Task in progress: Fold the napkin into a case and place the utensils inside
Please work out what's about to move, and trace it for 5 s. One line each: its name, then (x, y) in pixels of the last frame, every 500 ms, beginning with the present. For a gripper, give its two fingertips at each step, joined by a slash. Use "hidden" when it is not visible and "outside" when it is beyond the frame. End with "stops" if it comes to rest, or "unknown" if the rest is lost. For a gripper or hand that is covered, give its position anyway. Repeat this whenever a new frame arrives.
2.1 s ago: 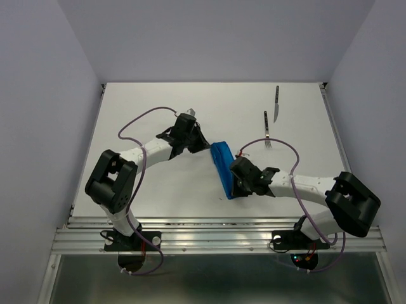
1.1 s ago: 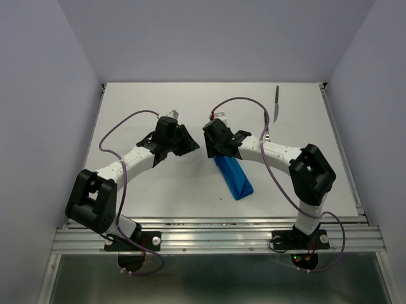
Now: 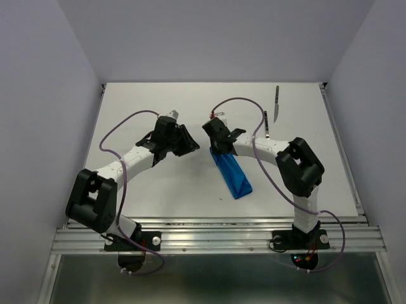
blue folded napkin: (231, 170) (232, 175) (233, 179) (237, 181) (237, 181) (238, 182) stops
robot's left gripper: (194, 149)/(199, 147) (199, 156)/(201, 155) (208, 171)/(211, 170) (214, 163)/(219, 162) (218, 164)/(222, 164) (220, 166)/(222, 166) (220, 165)/(223, 166) (219, 163)/(226, 164) (220, 167)/(226, 168) (221, 169)/(222, 169) (222, 169)/(222, 169)
robot's right gripper: (218, 149)/(219, 149) (218, 153)/(218, 153) (219, 157)/(219, 157) (222, 158)/(222, 158) (224, 157)/(224, 157) (225, 157)/(225, 157) (226, 157)/(226, 157) (226, 157)/(226, 157) (227, 157)/(227, 157) (227, 156)/(227, 156) (228, 160)/(228, 160)

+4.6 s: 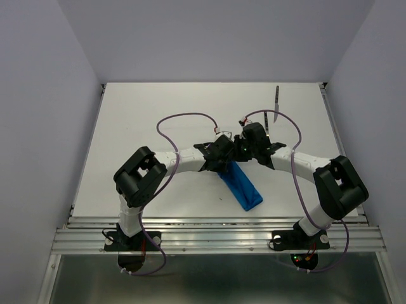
robot's right gripper: (227, 157)/(227, 157) (228, 161)/(228, 161) (229, 161)/(229, 161) (231, 165)/(231, 165) (231, 168)/(231, 168) (231, 168)/(231, 168) (228, 170)/(228, 170) (227, 168)/(229, 168) (228, 163)/(231, 163) (226, 165)/(230, 165) (227, 166)/(229, 166)

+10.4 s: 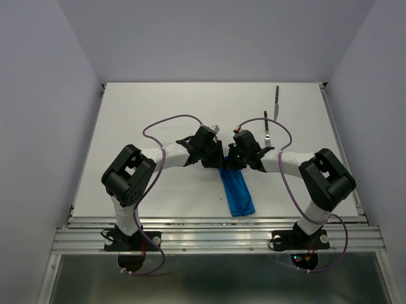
robot's left gripper: (220, 166)/(226, 166) (221, 162)/(222, 162) (219, 157)/(219, 157) (221, 159)/(221, 159) (222, 158)/(222, 158) (222, 154)/(222, 154) (215, 158)/(225, 158) (218, 157)/(224, 158) (219, 161)/(225, 161) (223, 161)/(223, 161) (224, 162)/(224, 162)
robot's right gripper: (223, 167)/(223, 167) (223, 166)/(223, 166) (222, 166)/(222, 166) (222, 168)/(222, 168) (220, 167)/(220, 167) (223, 161)/(223, 161) (232, 164)/(233, 164) (234, 163)/(234, 163) (234, 164)/(234, 164) (230, 167)/(233, 168) (227, 168)/(230, 169)

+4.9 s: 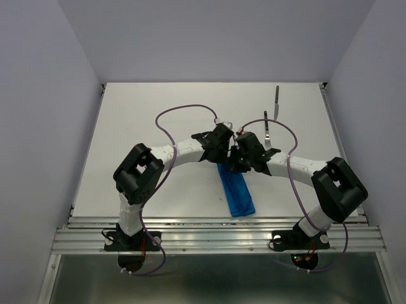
robot's right gripper: (227, 168)/(230, 169) (226, 164)/(227, 165) (222, 162)/(222, 162) (220, 164)/(220, 164) (224, 163)/(225, 163) (224, 171)/(227, 171) (226, 165)/(229, 165) (230, 170)/(233, 170) stops

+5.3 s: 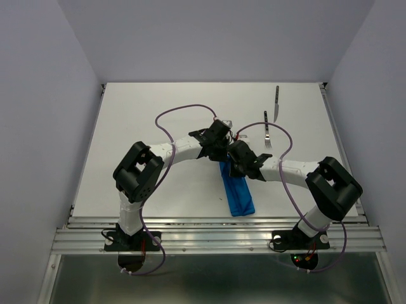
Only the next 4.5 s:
blue folded napkin: (237, 186) (236, 186) (233, 185) (230, 185) stops
robot's right gripper: (231, 171)/(231, 171) (229, 169)/(229, 169) (226, 168)/(226, 168) (223, 167)/(223, 167) (222, 168)/(224, 168) (224, 164)/(228, 165) (232, 166)/(232, 166) (229, 167)/(229, 167) (226, 166)/(226, 166) (226, 166)/(226, 166)

